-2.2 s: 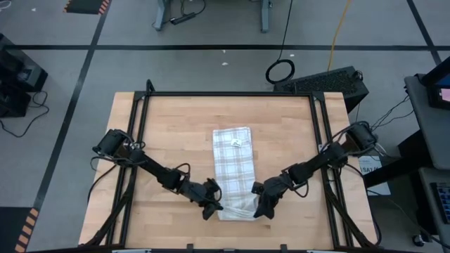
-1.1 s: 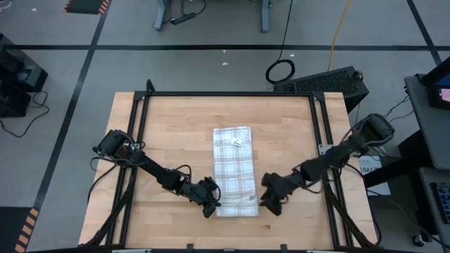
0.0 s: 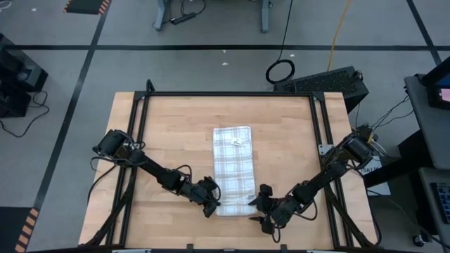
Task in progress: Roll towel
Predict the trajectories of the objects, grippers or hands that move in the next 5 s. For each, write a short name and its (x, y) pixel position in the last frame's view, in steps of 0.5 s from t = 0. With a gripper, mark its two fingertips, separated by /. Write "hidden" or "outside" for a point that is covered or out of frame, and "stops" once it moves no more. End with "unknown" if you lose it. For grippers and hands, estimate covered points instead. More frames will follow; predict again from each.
robot's left gripper: (217, 203)/(218, 204) (210, 200)/(212, 203) (220, 205)/(219, 217) (225, 205)/(224, 220) (222, 205)/(222, 219) (222, 213)/(222, 214) (223, 223)/(223, 224) (222, 212)/(222, 212) (223, 208)/(223, 209) (222, 208)/(222, 208) (224, 205)/(224, 205)
robot's right gripper: (250, 218)/(250, 205) (249, 217)/(249, 204) (249, 217)/(250, 204) (249, 217)/(250, 204) (250, 215)/(250, 204) (250, 211)/(250, 210) (252, 219)/(252, 218) (253, 209)/(253, 209) (256, 209)/(256, 209) (252, 203)/(252, 201) (260, 215)/(256, 205)

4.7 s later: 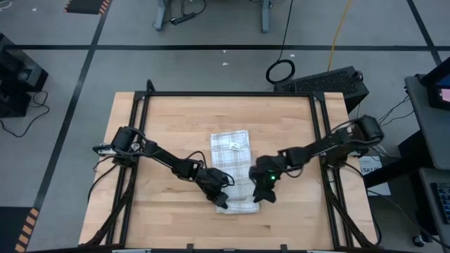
robot's left gripper: (222, 207)/(222, 207) (224, 204)/(225, 204) (224, 204)/(225, 204) (224, 203)/(225, 204) (225, 203)/(225, 204) (225, 203)/(225, 204) (225, 203)/(225, 203) (225, 203)/(226, 203) (225, 200)/(229, 202) (227, 192)/(228, 198) (222, 202)/(222, 216)
robot's right gripper: (254, 202)/(253, 197) (261, 219)/(256, 205) (257, 213)/(254, 198) (254, 208)/(253, 196) (260, 218)/(256, 204) (255, 215)/(251, 201) (254, 213)/(251, 201) (251, 209)/(250, 198) (251, 204)/(250, 200) stops

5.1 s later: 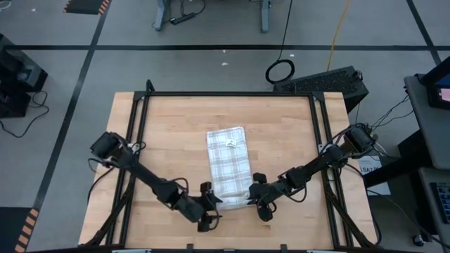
white plaid towel: (230, 169) (230, 168) (231, 171) (232, 174) (231, 175) stops
robot's left gripper: (223, 202)/(222, 216) (224, 198)/(224, 212) (221, 201)/(221, 205) (222, 209)/(222, 210) (221, 209)/(222, 211) (218, 211)/(219, 212) (219, 208)/(219, 210) (218, 208)/(219, 209) (218, 207)/(219, 209) (217, 208)/(219, 210) (217, 194)/(218, 205)
robot's right gripper: (250, 201)/(250, 200) (250, 202)/(250, 201) (250, 202)/(249, 201) (252, 202)/(252, 201) (250, 197)/(251, 197) (249, 196)/(250, 194) (253, 205)/(249, 195) (252, 211)/(248, 197) (250, 210)/(247, 199) (249, 207)/(248, 202) (249, 207)/(248, 202)

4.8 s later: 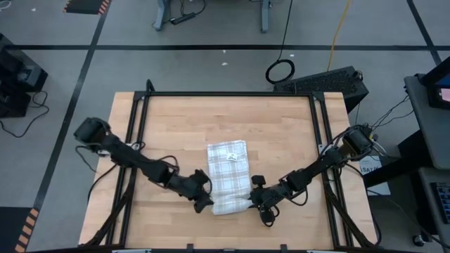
robot's left gripper: (210, 199)/(213, 204) (221, 200)/(222, 214) (220, 201)/(221, 214) (218, 196)/(219, 210) (218, 196)/(219, 209) (218, 202)/(218, 205) (218, 210)/(218, 213) (216, 209)/(217, 211) stops
robot's right gripper: (249, 207)/(248, 202) (249, 206)/(248, 201) (247, 202)/(247, 198) (247, 201)/(246, 197) (247, 201)/(246, 197) (249, 204)/(248, 201) (250, 204)/(250, 202) (250, 202)/(251, 201) (250, 201)/(252, 199) (248, 195)/(247, 186) (248, 206)/(247, 193)

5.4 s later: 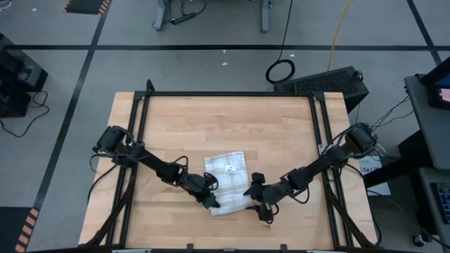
white plaid towel: (229, 183) (229, 184) (229, 184) (229, 185) (229, 185) (229, 184) (230, 185) (231, 190) (232, 194) stops
robot's left gripper: (215, 206)/(216, 207) (216, 206)/(217, 207) (209, 193)/(213, 198) (215, 198)/(216, 210) (217, 203)/(219, 215) (216, 199)/(219, 214) (217, 199)/(218, 209) (216, 211)/(217, 214) (217, 214)/(219, 216) (215, 212)/(217, 213) (215, 210)/(217, 212)
robot's right gripper: (246, 209)/(244, 196) (246, 208)/(245, 197) (246, 206)/(245, 199) (246, 206)/(245, 199) (246, 206)/(245, 199) (246, 205)/(245, 199) (246, 206)/(246, 200) (247, 211)/(247, 206) (250, 209)/(251, 207) (250, 207)/(252, 204) (257, 209)/(254, 198)

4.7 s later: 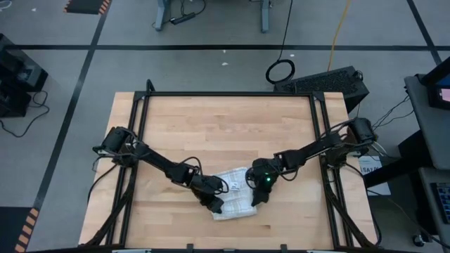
robot's left gripper: (215, 211)/(217, 213) (215, 210)/(218, 211) (216, 209)/(218, 211) (217, 209)/(219, 211) (216, 206)/(220, 209) (218, 192)/(219, 200) (220, 208)/(219, 220) (219, 204)/(220, 217) (221, 202)/(222, 221) (221, 198)/(224, 215) (221, 209)/(223, 217)
robot's right gripper: (252, 206)/(253, 203) (254, 213)/(251, 199) (248, 217)/(245, 202) stops

